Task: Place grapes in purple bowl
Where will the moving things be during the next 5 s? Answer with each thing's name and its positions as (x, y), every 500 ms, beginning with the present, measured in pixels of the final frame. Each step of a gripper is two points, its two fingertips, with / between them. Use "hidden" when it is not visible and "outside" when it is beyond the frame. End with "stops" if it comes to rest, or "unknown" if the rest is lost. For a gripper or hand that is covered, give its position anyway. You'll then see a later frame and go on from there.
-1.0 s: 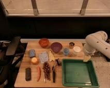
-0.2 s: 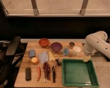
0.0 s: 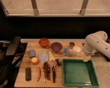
robot's right gripper: (85, 62)/(82, 52) (85, 62)/(82, 52) (85, 62)/(82, 52) (84, 60)/(81, 50) (74, 58)/(68, 49) (62, 63)/(55, 56) (61, 65)/(53, 58) (56, 67)/(49, 60) (54, 66)/(47, 60) (51, 67)/(44, 60) (49, 69)/(42, 63)

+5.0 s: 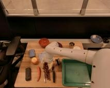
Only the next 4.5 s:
bunch of dark red grapes: (47, 70) (47, 70) (47, 71) (50, 68) (54, 59) (58, 53) (58, 50) (55, 48) (54, 44) (53, 45)
robot's right gripper: (49, 69)/(42, 63) (49, 70)/(44, 66) (48, 69)/(47, 68) (50, 65)/(49, 64) (55, 56)/(55, 56) (61, 48)/(61, 47) (61, 48)/(61, 47) (58, 45)/(58, 44) (56, 42)/(56, 41) (56, 45)/(55, 38)

